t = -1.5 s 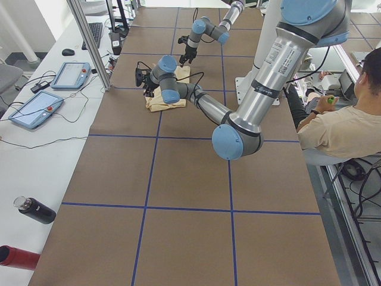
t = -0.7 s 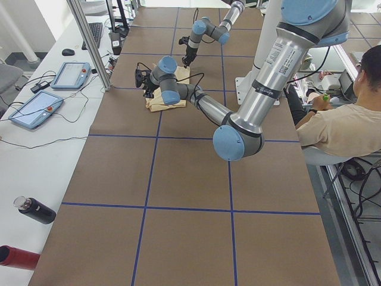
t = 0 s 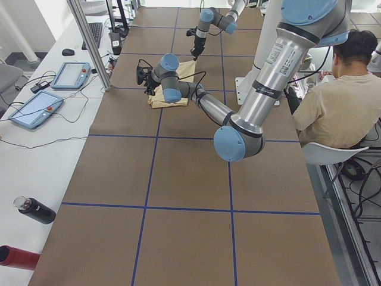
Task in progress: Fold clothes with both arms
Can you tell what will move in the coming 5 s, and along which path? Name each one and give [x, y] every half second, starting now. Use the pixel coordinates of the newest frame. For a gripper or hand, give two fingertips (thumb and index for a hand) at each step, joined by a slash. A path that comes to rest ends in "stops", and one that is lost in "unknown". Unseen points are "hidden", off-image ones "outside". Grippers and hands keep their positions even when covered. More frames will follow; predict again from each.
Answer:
pale yellow garment: [172, 85] [184, 82] [196, 80] [208, 77] stops
robot's left gripper: [146, 93]/[146, 86] [160, 82]/[160, 75] [181, 82]/[179, 70] [199, 91]/[195, 79] [207, 95]/[203, 86] [205, 97]/[202, 89] [206, 100]/[203, 91] [208, 100]/[205, 92] [207, 99]/[205, 92] [206, 97]/[205, 95] [200, 96]/[200, 96]
robot's right gripper: [195, 61]/[195, 61] [226, 59]/[226, 59] [240, 60]/[243, 57] [211, 54]/[219, 52] [190, 52]/[198, 49] [187, 53]/[195, 50] stops

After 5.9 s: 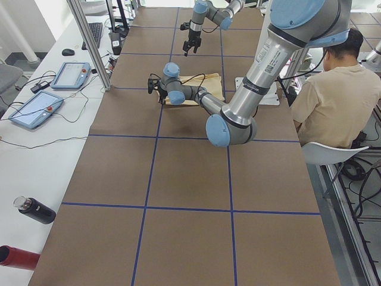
pale yellow garment: [193, 90] [186, 93] stops
robot's left gripper: [160, 102]/[160, 102] [146, 102]/[146, 95] [155, 99]/[155, 85] stops
robot's right gripper: [186, 56]/[194, 53] [188, 62]/[196, 59] [198, 74]/[206, 71] [204, 81]/[213, 77] [205, 82]/[212, 79] [207, 82]/[209, 82] [208, 81]/[208, 81] [209, 80]/[209, 80] [207, 82]/[213, 80] [207, 83]/[213, 80] [209, 83]/[211, 82]

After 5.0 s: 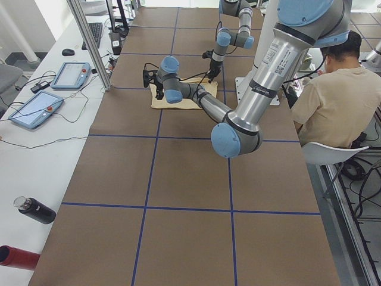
hand on the left: outside outside outside outside [308, 72]/[303, 66] [309, 73]/[304, 67] [309, 73]/[305, 68] [310, 74]/[306, 68] [310, 75]/[307, 70] [310, 77]/[309, 72] outside
robot's left gripper: [157, 97]/[156, 83] [158, 96]/[156, 81] [169, 94]/[166, 79] [200, 98]/[194, 86] [219, 104]/[213, 94] [222, 104]/[218, 98] [222, 105]/[218, 99] [221, 104]/[218, 101] [220, 99]/[220, 99] [223, 86]/[223, 86] [202, 83]/[202, 82]
robot's right gripper: [210, 83]/[211, 82] [209, 81]/[209, 81] [210, 78]/[210, 78] [211, 78]/[211, 78] [211, 77]/[212, 77] [212, 77]/[212, 77] [211, 77]/[212, 77] [212, 77]/[212, 77] [212, 77]/[212, 76] [216, 69]/[217, 69] [200, 64]/[200, 64]

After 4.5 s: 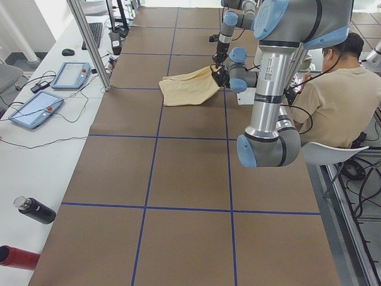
pale yellow garment: [189, 88] [185, 89] [181, 89] [177, 89] [174, 89] stops
hand on the left: [310, 77]/[309, 72] outside outside outside outside outside outside outside [317, 97]/[318, 93] outside outside
robot's left gripper: [223, 86]/[223, 86] [203, 83]/[202, 82] [177, 89]/[177, 89] [166, 97]/[165, 97] [155, 103]/[153, 98] [151, 102]/[150, 94] [143, 115]/[145, 106] [131, 148]/[138, 138] [131, 181]/[144, 165] [136, 173]/[149, 156] [142, 164]/[154, 147]
robot's right gripper: [216, 69]/[217, 69] [200, 64]/[201, 64] [179, 67]/[180, 67] [164, 75]/[165, 75] [146, 69]/[152, 66] [143, 62]/[152, 57] [148, 34]/[153, 29] [162, 8]/[163, 3] [174, 4]/outside [178, 4]/outside [180, 1]/outside

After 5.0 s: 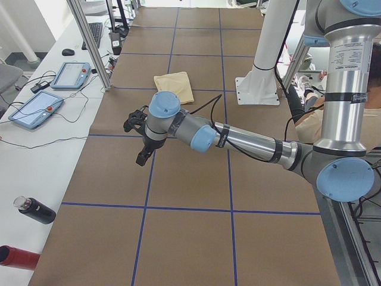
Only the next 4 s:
hand on the left: outside outside outside [316, 103]/[315, 97] [314, 99]/[315, 94] [316, 98]/[318, 94] [321, 96]/[324, 92] [327, 93]/[330, 89] [333, 90]/[336, 86]
robot's left gripper: [142, 163]/[155, 147] [153, 165]/[165, 149] [160, 167]/[171, 151] stops
robot's right gripper: [181, 1]/outside [190, 4]/outside [194, 6]/[193, 1] stops

